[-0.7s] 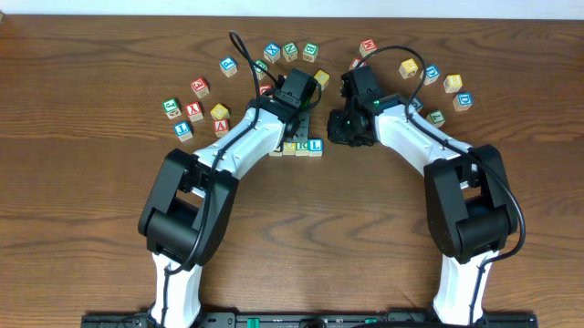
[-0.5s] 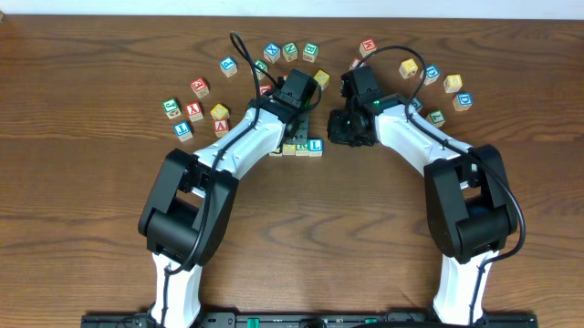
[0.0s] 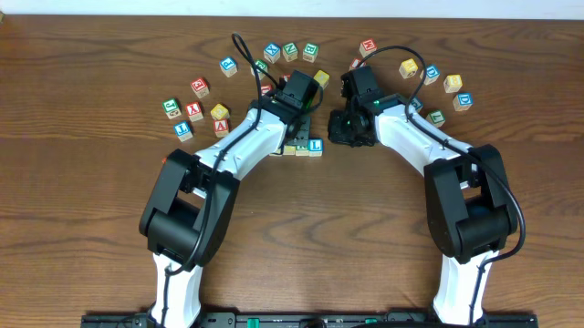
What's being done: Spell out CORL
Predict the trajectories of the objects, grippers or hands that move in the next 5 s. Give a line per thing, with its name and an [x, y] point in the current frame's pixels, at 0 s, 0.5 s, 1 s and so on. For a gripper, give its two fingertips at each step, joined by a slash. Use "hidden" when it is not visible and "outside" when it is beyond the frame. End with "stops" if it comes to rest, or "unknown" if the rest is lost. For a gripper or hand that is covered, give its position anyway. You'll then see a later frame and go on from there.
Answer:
robot's left gripper: [286, 131]/[288, 131] [289, 132]/[290, 132] [289, 132]/[290, 132] [288, 133]/[290, 133] [288, 133]/[290, 133] [289, 131]/[290, 131] [226, 82]/[245, 82] [144, 67]/[204, 61] stops
robot's right gripper: [334, 134]/[340, 136] [334, 135]/[340, 136] [334, 135]/[340, 136] [334, 134]/[341, 136] [335, 134]/[341, 135] [335, 134]/[341, 135] [339, 129]/[350, 131] [389, 79]/[440, 81] [426, 109]/[484, 103] [443, 133]/[502, 133] [465, 150]/[520, 157]

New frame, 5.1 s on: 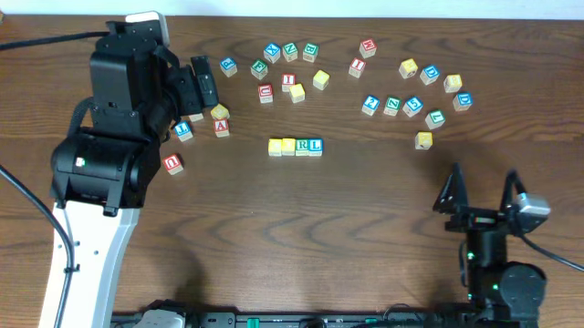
robot's left gripper: [144, 67]/[203, 61] [144, 67]/[203, 61] [144, 67]/[203, 61] [143, 67]/[202, 61] [130, 94]/[188, 88] [130, 155]/[183, 151] [145, 189]/[193, 186] [137, 190]/[186, 185] stops
robot's right gripper: [457, 161]/[509, 166] [432, 182]/[476, 188] stops

